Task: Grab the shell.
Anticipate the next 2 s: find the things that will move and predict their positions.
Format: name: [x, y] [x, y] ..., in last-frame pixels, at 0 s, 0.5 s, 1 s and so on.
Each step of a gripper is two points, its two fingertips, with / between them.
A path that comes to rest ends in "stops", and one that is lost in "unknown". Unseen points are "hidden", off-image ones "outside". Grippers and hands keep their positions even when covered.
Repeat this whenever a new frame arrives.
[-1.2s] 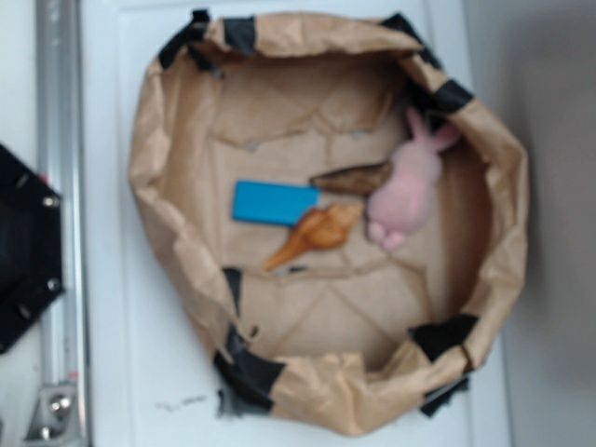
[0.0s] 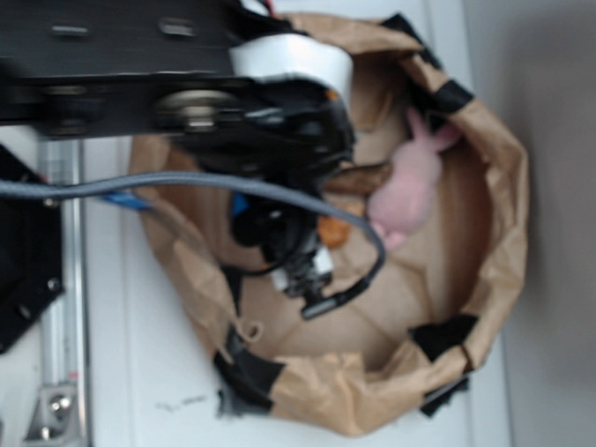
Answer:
orange spiral shell: [319, 232] [327, 237] [335, 241] [343, 249] [348, 253]
black robot gripper: [250, 194]/[324, 177] [278, 214]/[349, 199] [305, 235]/[374, 222] [315, 240]/[380, 231] [321, 244]/[384, 237]

